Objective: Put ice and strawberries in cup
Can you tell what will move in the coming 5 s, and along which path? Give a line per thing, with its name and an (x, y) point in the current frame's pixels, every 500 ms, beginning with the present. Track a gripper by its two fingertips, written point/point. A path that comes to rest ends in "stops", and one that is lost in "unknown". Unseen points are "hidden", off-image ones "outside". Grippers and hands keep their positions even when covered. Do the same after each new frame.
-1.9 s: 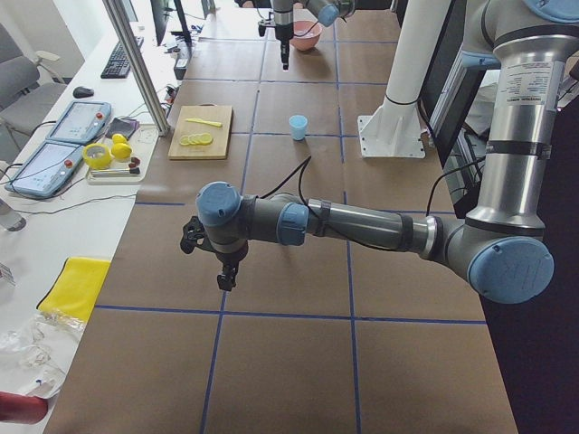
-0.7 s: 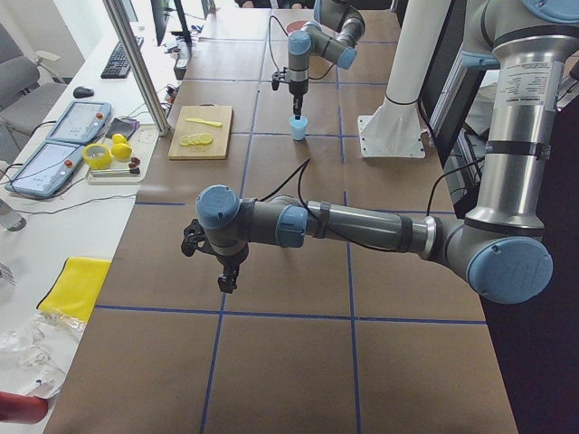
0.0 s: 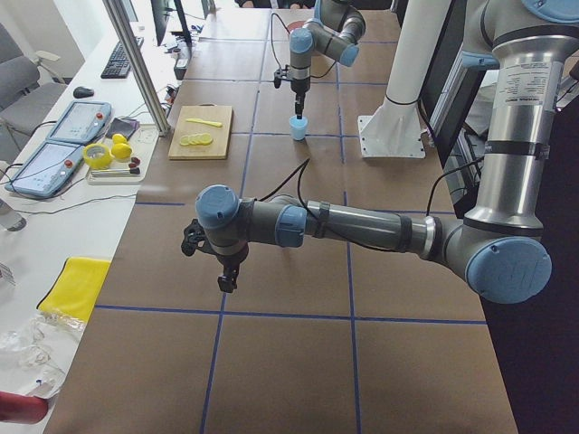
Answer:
robot's left gripper: (234, 286)/(244, 256) (237, 278)/(246, 249) (246, 253)/(251, 227) (264, 247)/(265, 224) (277, 242)/(277, 221) (283, 243)/(282, 223) (284, 245)/(284, 226) stops
robot's right gripper: (298, 118)/(299, 109) (293, 92)/(296, 80) (284, 57)/(283, 46) (281, 39)/(279, 30) (282, 28)/(280, 19) stops

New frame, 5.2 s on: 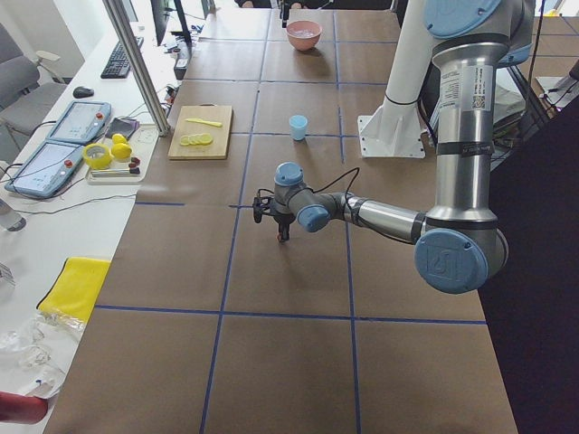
red strawberry: (282, 237) (278, 212) (275, 185) (294, 133) (298, 121) hidden hidden hidden hidden hidden hidden
robot's left gripper: (282, 242)/(282, 232) (275, 228)/(275, 221) (276, 173)/(275, 167) (295, 135)/(293, 130) (299, 121)/(298, 116) (299, 120)/(298, 115) (301, 121)/(298, 111) (295, 121)/(293, 107) (278, 144)/(280, 128) (259, 176)/(263, 157) (246, 217)/(253, 194)
robot's right gripper: (283, 27)/(281, 18) (283, 26)/(281, 18) (285, 23)/(282, 15) (289, 12)/(286, 4) (292, 11)/(289, 3) (292, 11)/(289, 3) (292, 11)/(289, 3) (291, 9)/(288, 2) (290, 4)/outside (288, 1)/outside outside

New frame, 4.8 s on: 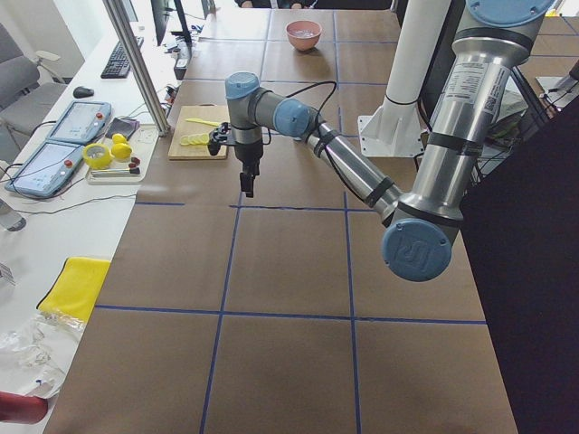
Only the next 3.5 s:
robot's left gripper: (249, 200)/(255, 179) (238, 260)/(245, 231) (233, 303)/(241, 271) (236, 312)/(244, 279) (233, 314)/(240, 282) (233, 319)/(239, 285) (237, 323)/(243, 289) (237, 324)/(243, 290)

